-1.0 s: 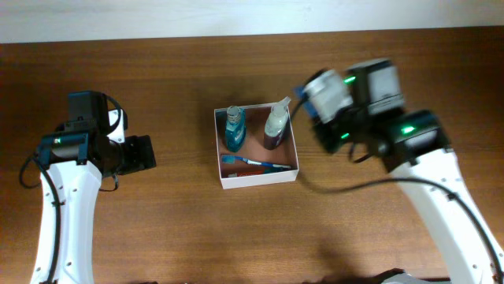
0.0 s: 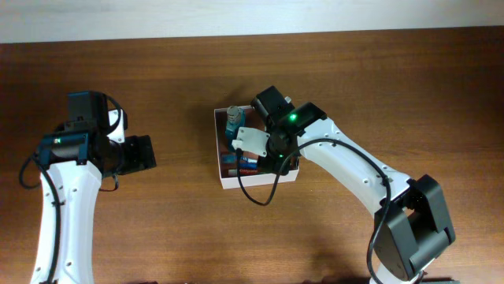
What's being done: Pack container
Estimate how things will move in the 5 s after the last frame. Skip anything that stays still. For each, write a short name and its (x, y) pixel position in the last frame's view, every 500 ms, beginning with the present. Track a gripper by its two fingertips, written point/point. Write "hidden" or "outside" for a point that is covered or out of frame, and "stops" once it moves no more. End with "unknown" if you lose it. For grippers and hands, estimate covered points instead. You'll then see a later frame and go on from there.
robot's left gripper: (114, 166)/(151, 157) (122, 155)/(160, 150) (139, 129)/(180, 134) (127, 153)/(173, 159) (120, 193)/(168, 198) (120, 193)/(168, 198) (120, 194)/(168, 198) (120, 194)/(168, 198) (120, 194)/(168, 198) (120, 194)/(168, 198) (124, 190)/(171, 194)
robot's right gripper: (264, 170)/(267, 154) (298, 119)/(320, 98) (367, 110)/(409, 109) (383, 145)/(431, 148) (384, 201)/(434, 204) (384, 200)/(434, 204) (363, 181)/(410, 174) (354, 171)/(397, 166) stops

